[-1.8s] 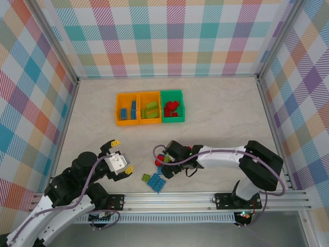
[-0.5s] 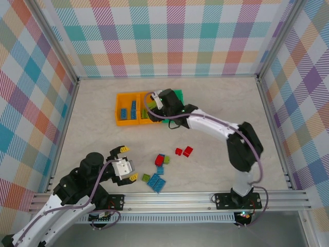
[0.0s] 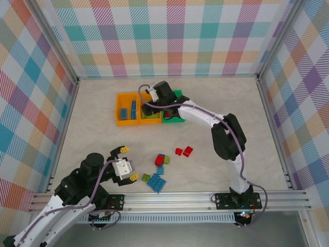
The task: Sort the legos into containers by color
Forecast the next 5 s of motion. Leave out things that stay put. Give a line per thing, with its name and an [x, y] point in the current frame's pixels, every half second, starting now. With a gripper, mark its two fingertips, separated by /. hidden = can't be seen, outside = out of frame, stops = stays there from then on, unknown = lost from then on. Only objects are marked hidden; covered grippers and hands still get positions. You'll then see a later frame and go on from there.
rounded red brick: [159, 160] [159, 160] [159, 160] [159, 160] hidden hidden [176, 111] [176, 112] [176, 112] hidden hidden
robot's left gripper: [130, 151]/[137, 172] [141, 146]/[148, 163] [154, 150]/[167, 158] [156, 156]/[164, 160] [157, 153]/[162, 155] [169, 111]/[174, 112] [172, 98]/[181, 99] [157, 114]/[167, 118] [137, 135]/[146, 149] [139, 141]/[146, 162] [138, 142]/[145, 163]
robot's right gripper: [144, 108]/[156, 101] [168, 128]/[182, 119] [186, 152]/[201, 146] [187, 156]/[203, 150] [186, 157]/[201, 151] [186, 156]/[201, 151] [186, 156]/[201, 151] [181, 156]/[196, 152] [172, 153]/[184, 146] [177, 152]/[181, 150] [169, 116]/[172, 114]

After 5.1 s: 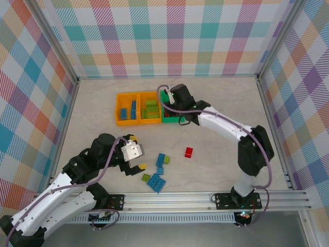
robot's left gripper: [138, 142]/[145, 163] [134, 132]/[149, 145] [141, 143]/[157, 142] [158, 159]/[168, 162] [164, 157]/[171, 160] [167, 159]/[171, 160] [168, 159]/[173, 161] [168, 147]/[172, 149] [148, 101]/[152, 101] [147, 100]/[155, 99] [152, 126]/[163, 126]
robot's right gripper: [167, 106]/[170, 104] [167, 99]/[175, 96] [176, 109]/[192, 103] [185, 131]/[201, 127] [183, 133]/[199, 129] [184, 132]/[199, 129] [186, 133]/[202, 129] [188, 138]/[203, 136] [186, 151]/[200, 149] [185, 148]/[198, 147] [184, 137]/[198, 137]

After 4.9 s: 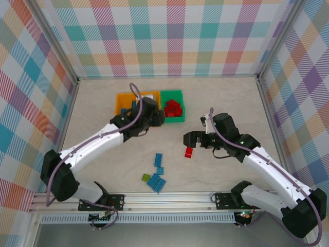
long blue brick: [158, 160] hidden hidden hidden hidden hidden [126, 101] stops
robot's left gripper: [151, 115]/[160, 114] [153, 152]/[165, 154] [156, 157]/[161, 158] [143, 120]/[148, 119] [123, 98]/[129, 96] [123, 96]/[132, 92] [144, 110]/[156, 119] [148, 139]/[152, 160] [149, 147]/[150, 169] [147, 148]/[149, 168] [144, 143]/[149, 162]
robot's right gripper: [184, 139]/[198, 139] [183, 139]/[198, 140] [185, 139]/[199, 139] [180, 146]/[192, 145] [182, 148]/[195, 147] [185, 145]/[199, 145] [186, 150]/[203, 152] [184, 152]/[194, 153] [178, 128]/[183, 128] [167, 101]/[174, 100] [168, 97]/[182, 94]

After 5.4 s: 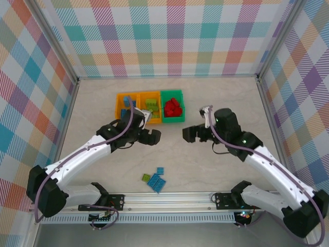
small blue brick: [160, 170] hidden hidden hidden hidden hidden [129, 108] hidden [129, 108] stops
robot's left gripper: [140, 130]/[157, 135] [159, 156]/[174, 158] [155, 165]/[167, 167] [157, 169]/[162, 169] [144, 134]/[150, 133] [125, 103]/[129, 101] [123, 102]/[131, 98] [127, 113]/[137, 115] [158, 170]/[168, 176] [161, 179]/[171, 185] [159, 183]/[167, 187]
robot's right gripper: [183, 130]/[198, 126] [190, 144]/[205, 140] [190, 144]/[205, 141] [189, 151]/[203, 149] [187, 158]/[199, 156] [188, 156]/[201, 155] [187, 156]/[200, 155] [168, 172]/[183, 166] [187, 154]/[203, 154] [191, 154]/[206, 156] [191, 154]/[206, 156]

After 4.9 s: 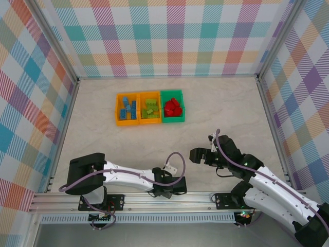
small green brick: hidden hidden [145, 178] [145, 178] [145, 178] [145, 178] [144, 179] [137, 188] [130, 197] [127, 200] [127, 200]
robot's left gripper: [159, 183]/[168, 188] [162, 181]/[166, 183] [146, 123]/[150, 123] [123, 104]/[132, 101] [132, 111]/[142, 109] [135, 171]/[145, 171] [138, 177]/[147, 175] [135, 178]/[145, 176] [119, 184]/[131, 179] [120, 200]/[133, 193] [124, 205]/[133, 200]
robot's right gripper: [191, 154]/[206, 156] [191, 154]/[206, 156] [182, 160]/[195, 159] [181, 155]/[194, 154] [180, 153]/[193, 152] [179, 152]/[192, 151] stops

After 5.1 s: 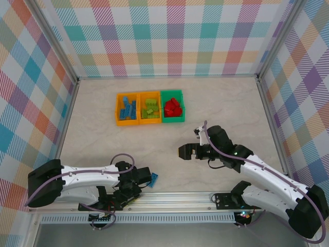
small green brick: [127, 200] hidden hidden hidden [133, 115] stops
long blue brick: [152, 180] [152, 180] [152, 180] [152, 180] [153, 181] [155, 182] [156, 183] [175, 172] [188, 156] [172, 119] [162, 108]
robot's left gripper: [126, 204]/[132, 201] [132, 163]/[137, 159] [125, 117]/[129, 114] [123, 113]/[133, 105] [104, 98]/[121, 93] [105, 121]/[125, 123] [105, 118]/[125, 118] [110, 115]/[127, 110] [117, 113]/[133, 107] [133, 113]/[144, 107] [130, 111]/[135, 109]
robot's right gripper: [178, 152]/[191, 151] [178, 151]/[192, 150] [178, 147]/[192, 145] [178, 146]/[192, 145] [157, 171]/[176, 166] [146, 176]/[165, 171] [153, 181]/[170, 176] [180, 173]/[187, 173] [186, 153]/[192, 154] [167, 111]/[172, 111] [159, 106]/[164, 106]

